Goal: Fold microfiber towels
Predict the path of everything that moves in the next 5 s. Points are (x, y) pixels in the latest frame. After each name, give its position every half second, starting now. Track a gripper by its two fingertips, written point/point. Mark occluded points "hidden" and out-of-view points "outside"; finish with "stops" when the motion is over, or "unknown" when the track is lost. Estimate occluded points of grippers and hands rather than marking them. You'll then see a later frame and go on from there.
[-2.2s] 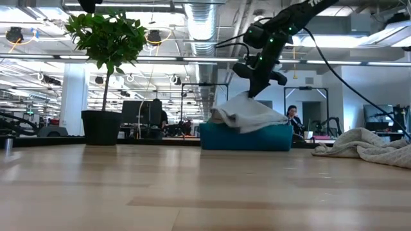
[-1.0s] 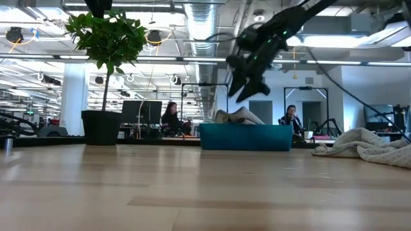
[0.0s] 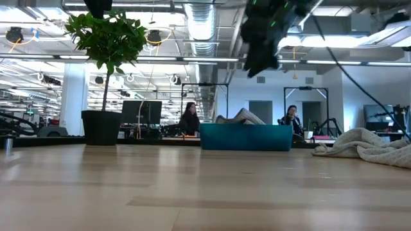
light grey waffle towel: (374, 148) (374, 148) (374, 148) (374, 148) (370, 147) (343, 140) (293, 139) (284, 139) (285, 144) stops
robot's right gripper: (243, 71)/(247, 78) (317, 65)/(323, 67) (359, 105)/(364, 103) (350, 127)/(357, 124) (354, 137)/(356, 136) (292, 94)/(292, 94) (246, 96)/(246, 96) (243, 99)/(244, 102) (279, 98)/(280, 102) (304, 127)/(307, 127) (303, 140)/(306, 141)

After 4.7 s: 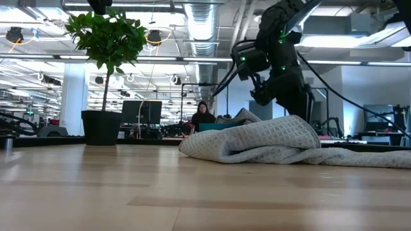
light grey waffle towel: (286, 146) (286, 146) (286, 146) (287, 143) (290, 139) (290, 138) (290, 138) (290, 138) (290, 138) (290, 136) (288, 130)
robot's left gripper: (100, 15)/(105, 7) (100, 15)/(104, 7) (99, 15)/(104, 7) (147, 23)/(151, 12) (235, 46)/(233, 36) (242, 94)/(239, 91) (260, 118)/(258, 117) (255, 132)/(252, 131) (256, 131)/(254, 129) (255, 132)/(255, 132) (241, 97)/(241, 97)
robot's right gripper: (302, 133)/(305, 134) (308, 146)/(311, 147) (305, 146)/(306, 147) (300, 115)/(300, 116) (310, 76)/(310, 76) (311, 78)/(311, 78) (310, 80)/(310, 81) (312, 81)/(312, 82) (312, 82)/(312, 82) (314, 82)/(314, 82) (323, 79)/(323, 79)

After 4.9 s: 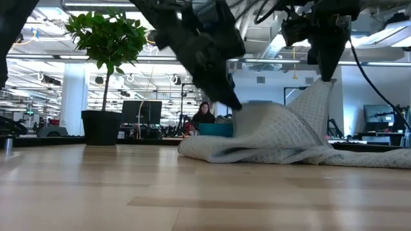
light grey waffle towel: (290, 133) (279, 117) (245, 92) (228, 77) (240, 74) (242, 79) (235, 94) (231, 112) (244, 127) (247, 135) (254, 153)
robot's left gripper: (241, 111)/(241, 111) (219, 48)/(219, 48) outside outside outside outside outside (84, 30)/(84, 30) (137, 67)/(137, 67) (151, 77)/(151, 77) (156, 81)/(161, 81)
robot's right gripper: (326, 81)/(325, 81) (319, 64)/(319, 65) (285, 22)/(285, 22) outside outside outside outside (381, 43)/(381, 43) (357, 93)/(357, 93) (343, 104)/(343, 103) (332, 108)/(329, 105)

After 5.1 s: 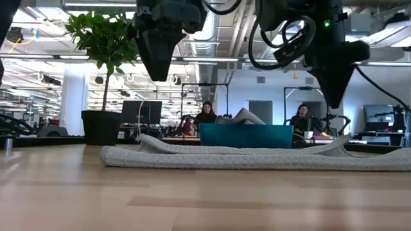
light grey waffle towel: (256, 157) (256, 157) (256, 157) (256, 157) (256, 157) (256, 157) (256, 158) (245, 151) (234, 145) (220, 141) (201, 140)
robot's left gripper: (156, 81)/(162, 82) (141, 67)/(146, 66) (135, 64)/(141, 62) (136, 64)/(141, 62) (138, 66)/(144, 64) (135, 67)/(142, 65) (135, 67)/(141, 65) (134, 66)/(139, 65) (128, 59)/(133, 56) (109, 47)/(116, 44) (102, 32)/(110, 26)
robot's right gripper: (335, 109)/(330, 105) outside/(380, 104) (389, 147)/(365, 148) (337, 148)/(326, 149) (302, 147)/(299, 143) (350, 103)/(332, 107) outside/(379, 151) outside/(389, 167) (313, 113)/(313, 113) (230, 63)/(229, 63) (188, 57)/(188, 57)

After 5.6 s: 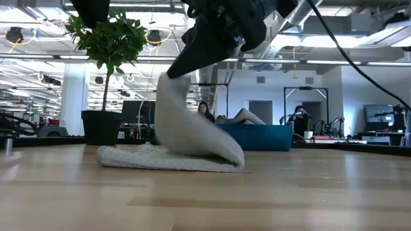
light grey waffle towel: (177, 140) (168, 149) (167, 150) (167, 150) (166, 149) (156, 148) (150, 148) (150, 148) (149, 148) (136, 148) (136, 148)
robot's left gripper: (94, 30)/(102, 24) (101, 33)/(111, 27) (194, 95)/(201, 86) (198, 137)/(204, 134) (190, 145)/(196, 145) (160, 147)/(165, 150) (158, 123)/(164, 124) (179, 140)/(185, 144) (158, 141)/(163, 147) (142, 120)/(146, 125) (141, 38)/(148, 38)
robot's right gripper: (171, 72)/(169, 73) (204, 57)/(198, 65) outside/(254, 10) outside outside/(257, 1) outside/(257, 0) outside/(257, 0) outside/(256, 1) outside/(256, 1) outside/(256, 1) (228, 56)/(233, 71)

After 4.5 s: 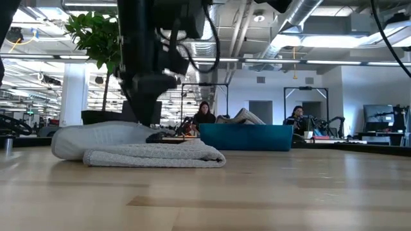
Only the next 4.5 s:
light grey waffle towel: (136, 148) (136, 148) (135, 148) (135, 152) (134, 153) (156, 148) (200, 135) (230, 124) (241, 120) (243, 121)
robot's left gripper: (141, 123)/(146, 128) (140, 43)/(146, 43) (135, 7)/(144, 1) (135, 7)/(144, 1) (136, 7)/(144, 2) (135, 8)/(144, 2) (135, 8)/(144, 2) (135, 8)/(144, 2) (135, 8)/(144, 2) (140, 14)/(149, 10)
robot's right gripper: outside/(256, 1) (232, 51)/(236, 66) (199, 119)/(211, 127) (194, 142)/(207, 149) (182, 148)/(193, 155) (192, 139)/(193, 140) (217, 110)/(217, 110) (234, 89)/(234, 89) (251, 107)/(252, 107) (253, 112)/(254, 113)

